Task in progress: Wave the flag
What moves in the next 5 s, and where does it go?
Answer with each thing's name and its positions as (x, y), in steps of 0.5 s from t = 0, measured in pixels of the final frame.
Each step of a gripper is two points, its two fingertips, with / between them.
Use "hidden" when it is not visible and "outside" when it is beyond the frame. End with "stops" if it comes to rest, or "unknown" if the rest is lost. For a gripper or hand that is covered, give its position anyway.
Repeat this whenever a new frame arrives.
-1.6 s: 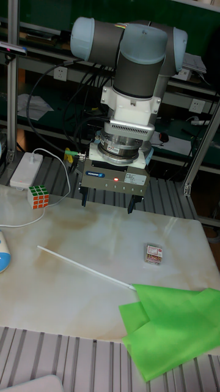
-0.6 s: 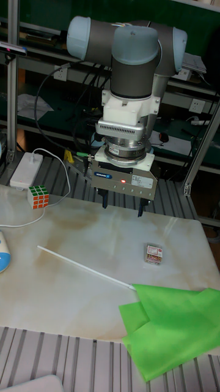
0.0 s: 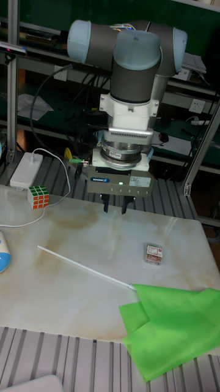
black two-finger gripper: (106, 212)/(123, 214) (107, 208)/(115, 208) (106, 206)/(109, 206) (103, 207)/(106, 206) (100, 208)/(103, 207) (98, 212)/(101, 211) (97, 216)/(99, 215) (98, 216)/(100, 214) stops

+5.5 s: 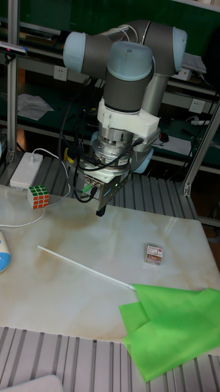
black two-finger gripper: (99, 216)/(101, 214) (94, 213)/(96, 211) (93, 211)/(95, 209) (94, 209)/(95, 208) (90, 213)/(91, 211) (83, 219)/(85, 217) (80, 233)/(83, 228) (77, 250)/(81, 242) (71, 257)/(79, 243) (67, 259)/(78, 242) (67, 259)/(77, 241)

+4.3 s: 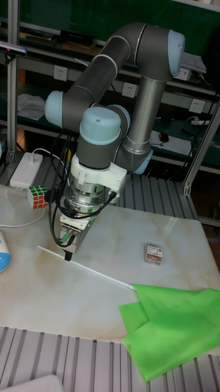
black two-finger gripper: (67, 260)/(78, 242) (67, 259)/(78, 241) (67, 258)/(77, 241) (66, 257)/(76, 240) (66, 256)/(77, 240) (70, 256)/(82, 241) (82, 257)/(93, 241) (94, 258)/(105, 241) (94, 259)/(105, 242) (95, 260)/(105, 243) (95, 261)/(104, 243)

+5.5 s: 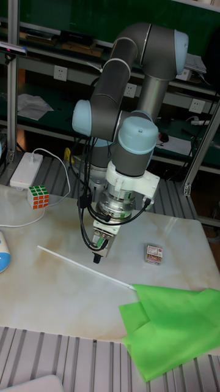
black two-finger gripper: (96, 262)/(103, 243) (97, 260)/(104, 241) (98, 257)/(104, 238) (99, 257)/(105, 238) (99, 261)/(106, 242) (100, 266)/(106, 247) (98, 268)/(105, 249) (96, 269)/(103, 250) (96, 270)/(103, 251) (97, 271)/(103, 252) (98, 272)/(104, 254)

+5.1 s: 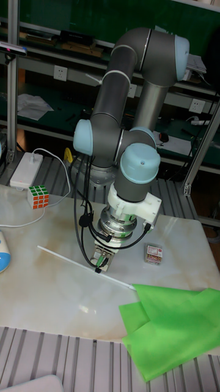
green flag with white pole: (167, 323) (167, 323) (167, 323) (167, 323) (167, 323) (167, 323) (167, 323) (167, 323) (167, 322) (168, 319) (168, 316)
black two-finger gripper: (98, 272)/(104, 254) (94, 276)/(100, 257) (93, 279)/(99, 260) (93, 279)/(99, 261) (93, 279)/(99, 262) (94, 278)/(100, 263) (94, 276)/(99, 265) (95, 273)/(98, 267) (96, 270)/(97, 267) (99, 262)/(100, 260) (102, 255)/(104, 252)

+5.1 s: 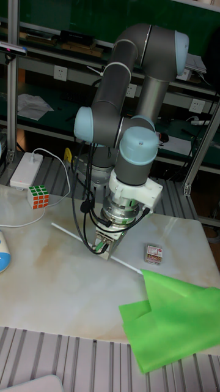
green flag with white pole: (168, 316) (169, 314) (169, 313) (170, 311) (170, 313) (170, 316) (170, 315) (170, 315) (171, 312) stops
black two-finger gripper: (103, 254)/(104, 251) (104, 251)/(105, 248) (105, 248)/(106, 245) (106, 245)/(108, 242) (107, 251)/(108, 248) (108, 256)/(109, 253) (108, 255)/(109, 252) (108, 253)/(109, 250) (110, 250)/(111, 247) (109, 248)/(110, 245) (108, 246)/(109, 243)

